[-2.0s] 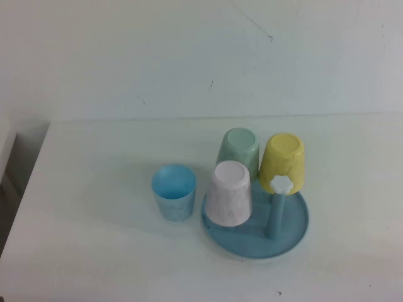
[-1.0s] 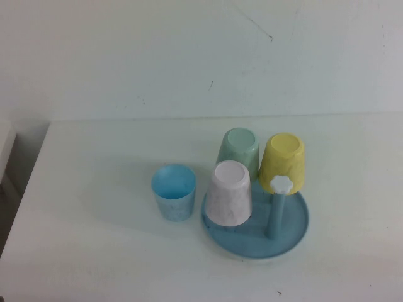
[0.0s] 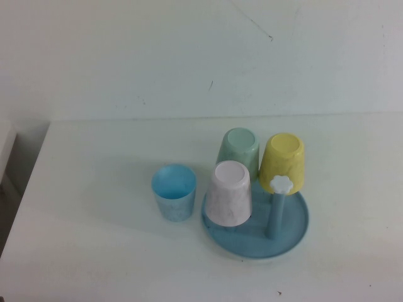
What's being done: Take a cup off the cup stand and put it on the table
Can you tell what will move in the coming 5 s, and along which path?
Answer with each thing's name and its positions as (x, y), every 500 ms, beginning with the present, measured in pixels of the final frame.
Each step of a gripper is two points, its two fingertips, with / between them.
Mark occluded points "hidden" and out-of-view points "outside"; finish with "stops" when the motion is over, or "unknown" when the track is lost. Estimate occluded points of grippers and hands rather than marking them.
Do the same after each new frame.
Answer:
yellow cup: (282, 164) (282, 164) (282, 164) (282, 164) (282, 164) (282, 164) (282, 164) (282, 164) (282, 164) (290, 124) (303, 77)
robot's left gripper: outside outside outside outside outside (41, 189)/(41, 189) (137, 161)/(137, 161) (199, 188)/(199, 188) (197, 180)/(197, 180) (201, 177)/(201, 177) (215, 152)/(215, 152)
robot's right gripper: outside outside outside outside outside outside (366, 126)/(366, 126) (298, 144)/(314, 121) (274, 155)/(292, 132) (278, 139)/(293, 121) (295, 36)/(319, 19)

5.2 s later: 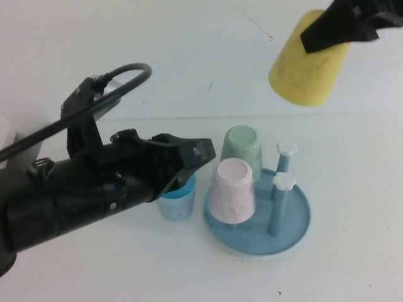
yellow cup: (309, 60) (318, 146) (314, 170) (310, 168) (307, 162) (306, 161) (307, 162) (295, 164) (275, 165) (181, 161) (170, 207)
robot's left gripper: (216, 148)/(216, 148) (224, 152)/(224, 152) (255, 190)/(273, 184) (259, 173)/(282, 165) (257, 168)/(279, 160) (264, 172)/(283, 166) (282, 180)/(286, 180) (288, 186)/(289, 186) (258, 174)/(258, 174) (184, 174)/(185, 174) (140, 225)/(140, 225)
robot's right gripper: (305, 45)/(329, 37) (332, 134)/(359, 134) (329, 157)/(344, 164) (323, 164)/(334, 172) (325, 147)/(332, 156) (324, 147)/(329, 156) (326, 145)/(330, 154) (326, 142)/(332, 151) (328, 136)/(339, 144) (328, 148)/(331, 145) (331, 210)/(331, 210)

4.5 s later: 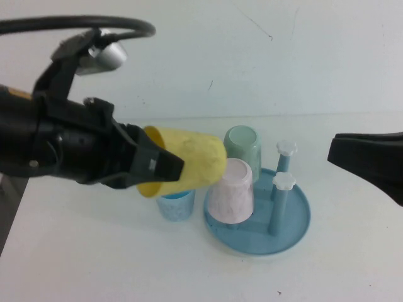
yellow cup: (181, 161) (170, 207) (158, 252) (160, 261) stops
robot's left gripper: (184, 174)/(185, 174) (140, 225)/(140, 225) (169, 273)/(170, 273) (167, 240)/(191, 255) (159, 190)/(174, 198) (100, 101)/(101, 101) (96, 177)/(96, 177) (104, 188)/(105, 188) (106, 192)/(106, 192) (23, 254)/(23, 254) (6, 296)/(6, 296)
robot's right gripper: (328, 148)/(331, 145) (331, 210)/(331, 210) (333, 209)/(333, 209) (335, 205)/(335, 205) (394, 250)/(394, 250) outside outside outside stops

